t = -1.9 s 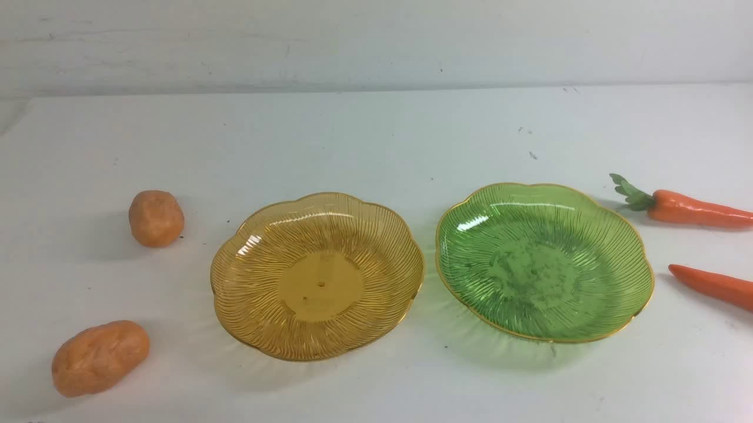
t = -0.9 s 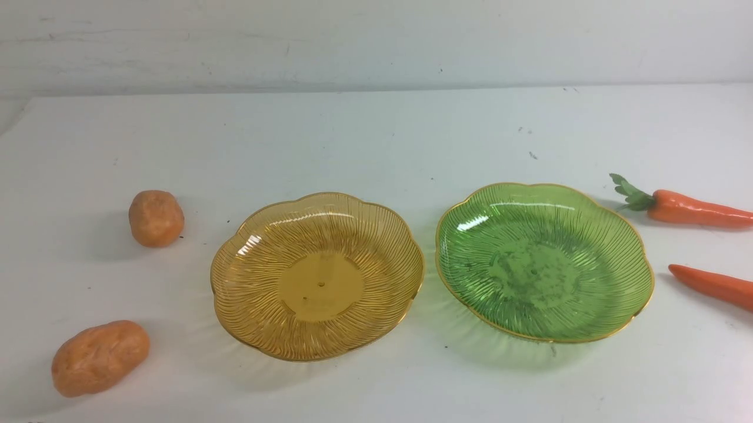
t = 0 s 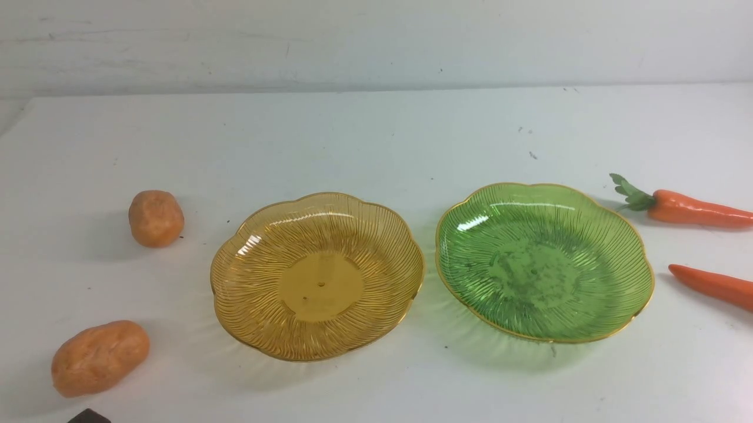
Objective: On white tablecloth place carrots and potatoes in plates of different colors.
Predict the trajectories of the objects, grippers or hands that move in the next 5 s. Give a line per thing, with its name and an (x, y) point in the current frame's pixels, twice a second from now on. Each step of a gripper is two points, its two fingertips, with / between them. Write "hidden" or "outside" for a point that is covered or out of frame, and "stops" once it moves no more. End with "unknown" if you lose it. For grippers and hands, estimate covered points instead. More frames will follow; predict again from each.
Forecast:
large oblong potato: (101, 357) (101, 357) (101, 357) (103, 355) (118, 322) (234, 278) (351, 260) (341, 290) (324, 305) (360, 295) (359, 297)
smaller potato: (155, 219) (155, 219) (155, 219) (155, 219) (155, 219) (155, 219) (155, 219) (155, 219) (159, 219) (232, 218) (274, 260)
left gripper: (104, 418)/(91, 410) (78, 378)/(61, 363) (78, 362)/(71, 348) (104, 371)/(75, 342) (136, 337)/(91, 307) (253, 282)/(205, 264) (236, 219)/(188, 209) (149, 201)/(120, 208) (182, 204)/(129, 220) (265, 211)/(206, 209) (307, 235)/(247, 227)

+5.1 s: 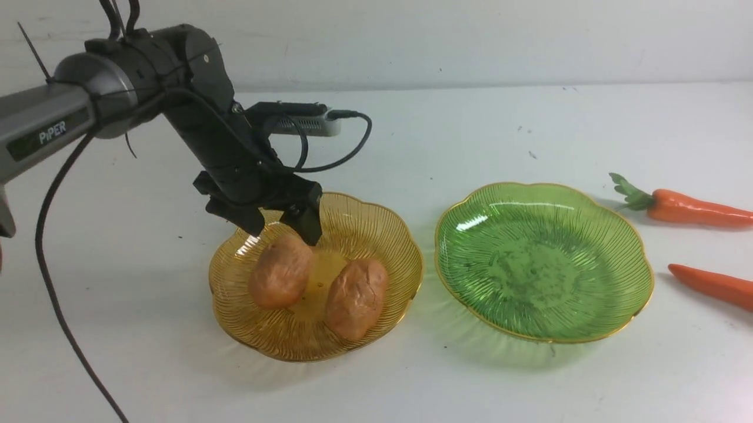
carrot with green leaves: (734, 291) (734, 291) (733, 265) (731, 239) (690, 232) (589, 254) (528, 268) stops
carrot with green leaves: (685, 207) (685, 207) (685, 207) (685, 207) (685, 207) (685, 207) (685, 207) (685, 207) (697, 194) (656, 176) (554, 194)
left gripper: (313, 241)/(253, 231) (293, 197)/(255, 189) (287, 196)/(259, 190) (280, 195)/(263, 191) (277, 194)/(266, 192) stops
right gripper: outside (735, 261)/(751, 270) (725, 241)/(750, 242) (715, 221)/(749, 214) (706, 202)/(743, 191) (699, 185)/(731, 174) (692, 184)/(719, 185) (675, 206)/(700, 216) (674, 207)/(697, 201) (637, 181)/(665, 170) (597, 184)/(621, 173)

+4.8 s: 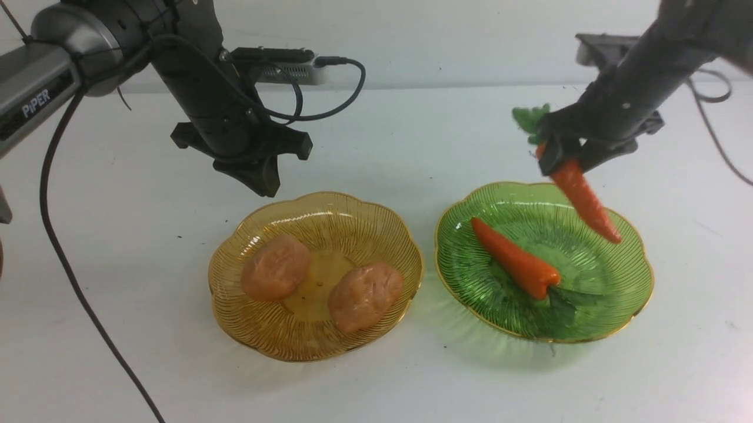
carrot with green leaves: (568, 177) (533, 219) (519, 235) stops
left gripper: (274, 196)/(264, 194) (274, 196)/(264, 194) (274, 196)/(264, 194) (264, 196)/(253, 194) (233, 164)/(223, 161) (194, 109)/(184, 107) (127, 329)/(119, 320) (108, 381)/(97, 370) (68, 403)/(56, 395) outside outside
right gripper: (547, 172)/(581, 165) (671, 203)/(680, 186) outside outside outside outside outside outside outside outside outside

